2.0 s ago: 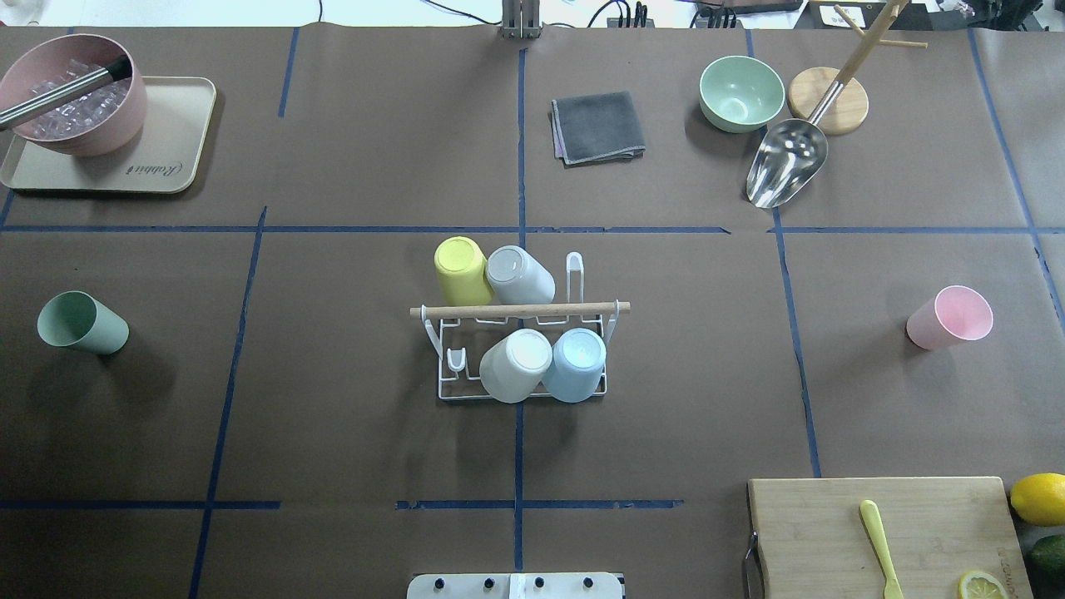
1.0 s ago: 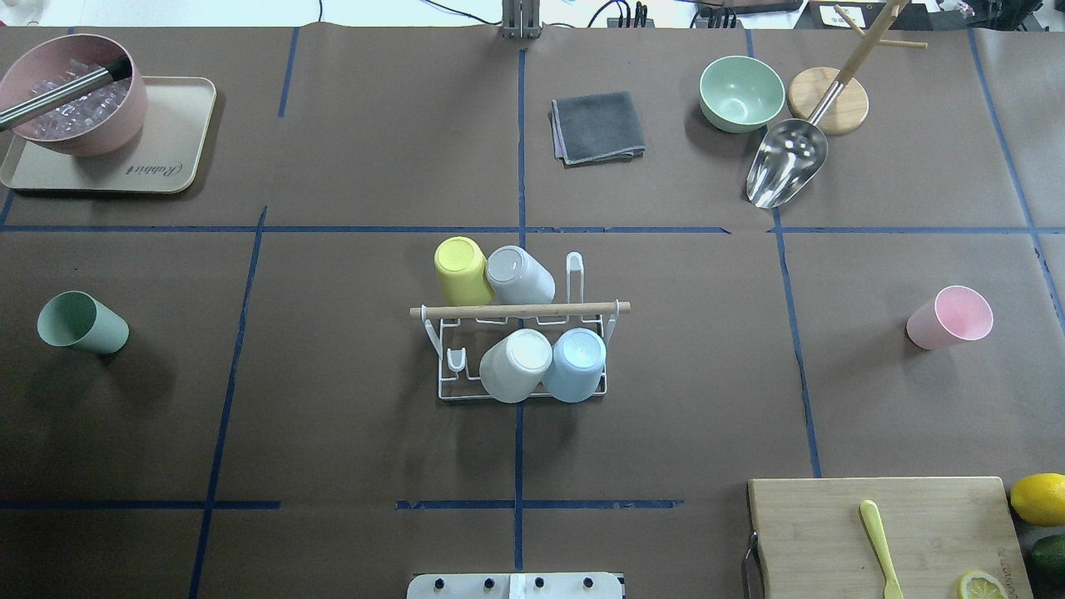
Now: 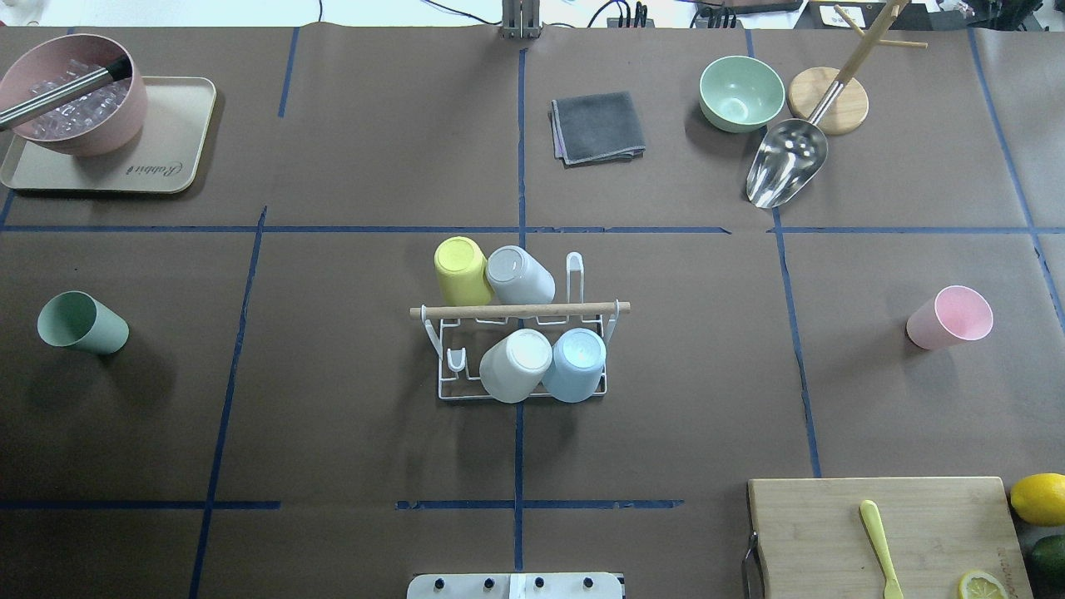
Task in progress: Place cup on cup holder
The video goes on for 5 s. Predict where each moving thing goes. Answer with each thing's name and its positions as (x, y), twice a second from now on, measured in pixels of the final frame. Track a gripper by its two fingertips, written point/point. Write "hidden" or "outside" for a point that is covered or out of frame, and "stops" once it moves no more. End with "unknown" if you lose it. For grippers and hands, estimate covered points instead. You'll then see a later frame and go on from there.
robot's left gripper: outside outside outside outside/(51, 196) (48, 229)/(106, 248) (48, 248)/(106, 271) (56, 273)/(113, 296) (59, 290)/(116, 310) (58, 309)/(117, 326) (58, 326)/(119, 340) (54, 336)/(115, 350)
robot's right gripper: outside outside outside (1019, 226)/outside (916, 250)/(971, 220) (888, 297)/(931, 255) (897, 297)/(937, 252) (881, 300)/(929, 268) (886, 301)/(932, 266) (892, 321)/(933, 282) (916, 332)/(954, 289)

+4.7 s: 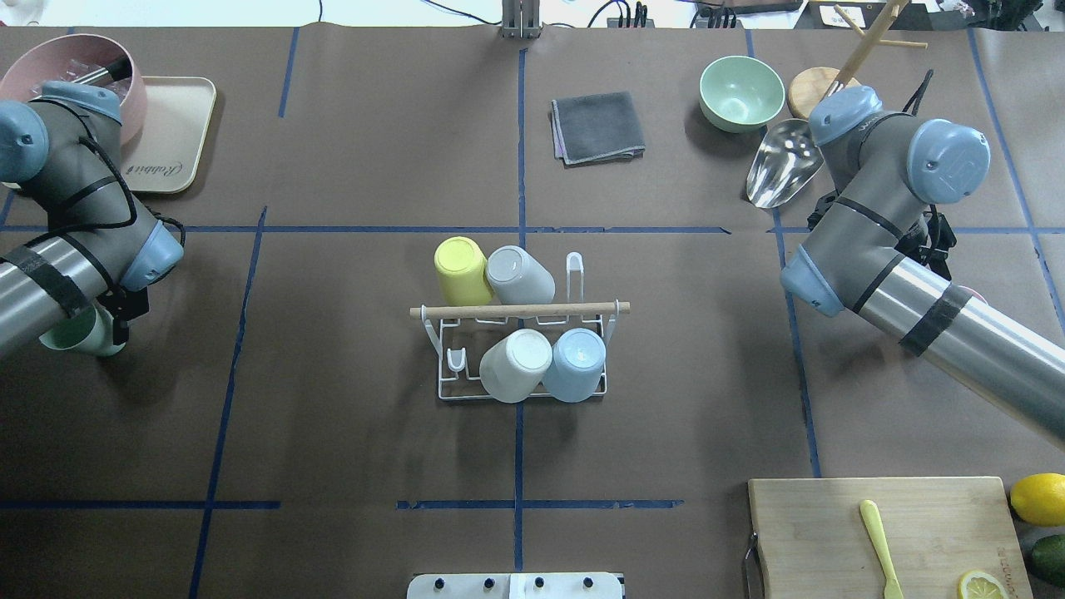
mint green cup: (85, 326) (85, 332) (84, 332) (83, 300) (105, 241) (173, 180) (210, 144) (228, 121) (246, 99) (284, 137) (338, 228)
pink cup: hidden hidden (952, 319) (953, 319) (953, 319) (957, 322) (920, 293) (860, 246) (800, 198) (738, 182) (675, 192)
robot's left gripper: (56, 330)/(117, 344) (55, 338)/(116, 352) (64, 344)/(109, 354) (66, 303)/(110, 315) (92, 238)/(132, 256) (171, 168)/(198, 196) (228, 112)/(250, 149) (260, 72)/(278, 119) (270, 52)/(292, 108) (289, 93)/(314, 152) (362, 187)/(391, 244)
robot's right gripper: (901, 323)/(941, 282) (917, 340)/(953, 297) (931, 346)/(961, 299) (941, 346)/(969, 298) (944, 350)/(971, 301) (953, 349)/(972, 309) (953, 340)/(973, 301) (882, 308)/(899, 270) (791, 255)/(803, 218) (740, 177)/(752, 134) (643, 212)/(655, 164)

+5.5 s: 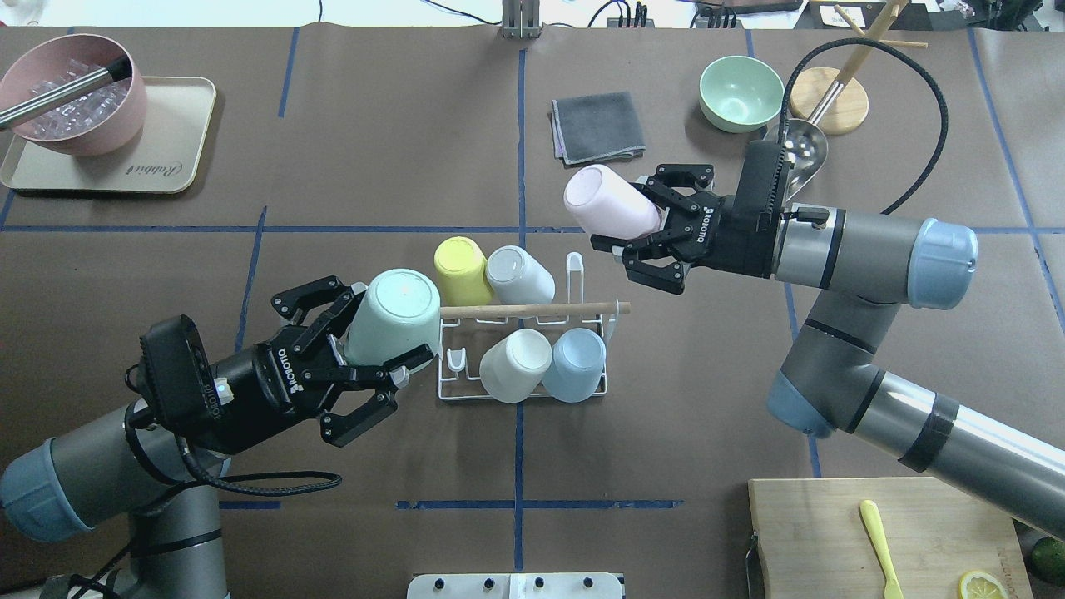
mint green cup: (393, 319) (428, 332) (432, 338) (431, 338) (435, 338) (441, 333) (444, 331) (450, 340) (460, 357) (454, 366) (454, 366)
pink cup: (611, 203) (586, 201) (570, 229) (568, 236) (569, 238) (569, 242) (569, 248) (570, 260) (572, 275) stops
robot's left gripper: (407, 286)/(434, 344) (439, 302)/(465, 356) (441, 308)/(467, 358) (435, 311)/(461, 359) (443, 309)/(469, 358) (449, 305)/(475, 353) (452, 305)/(478, 351) (451, 305)/(477, 351) (438, 299)/(474, 363) (428, 268)/(467, 336) (428, 199)/(476, 268)
robot's right gripper: (590, 238)/(607, 189) (564, 232)/(586, 186) (548, 260)/(570, 216) (546, 266)/(569, 222) (547, 267)/(571, 225) (547, 270)/(571, 228) (547, 273)/(570, 232) (547, 288)/(578, 232) (543, 284)/(575, 232) (569, 247)/(606, 204) (717, 222)/(759, 194)

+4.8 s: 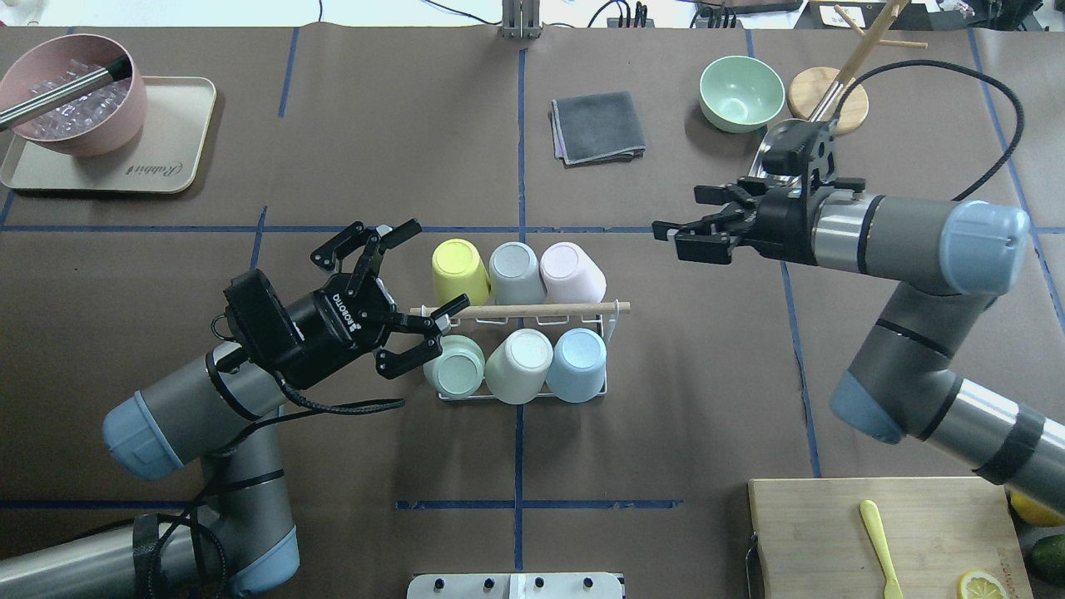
robot's left gripper: (425, 225)/(470, 294) (431, 157)/(483, 223) (393, 96)/(452, 156) (324, 106)/(385, 159) (179, 157)/(240, 195) (59, 214)/(125, 237) outside/(20, 241) outside outside outside outside
robot's right gripper: (653, 228)/(692, 194) (829, 210)/(877, 195) outside outside outside outside outside outside outside outside outside

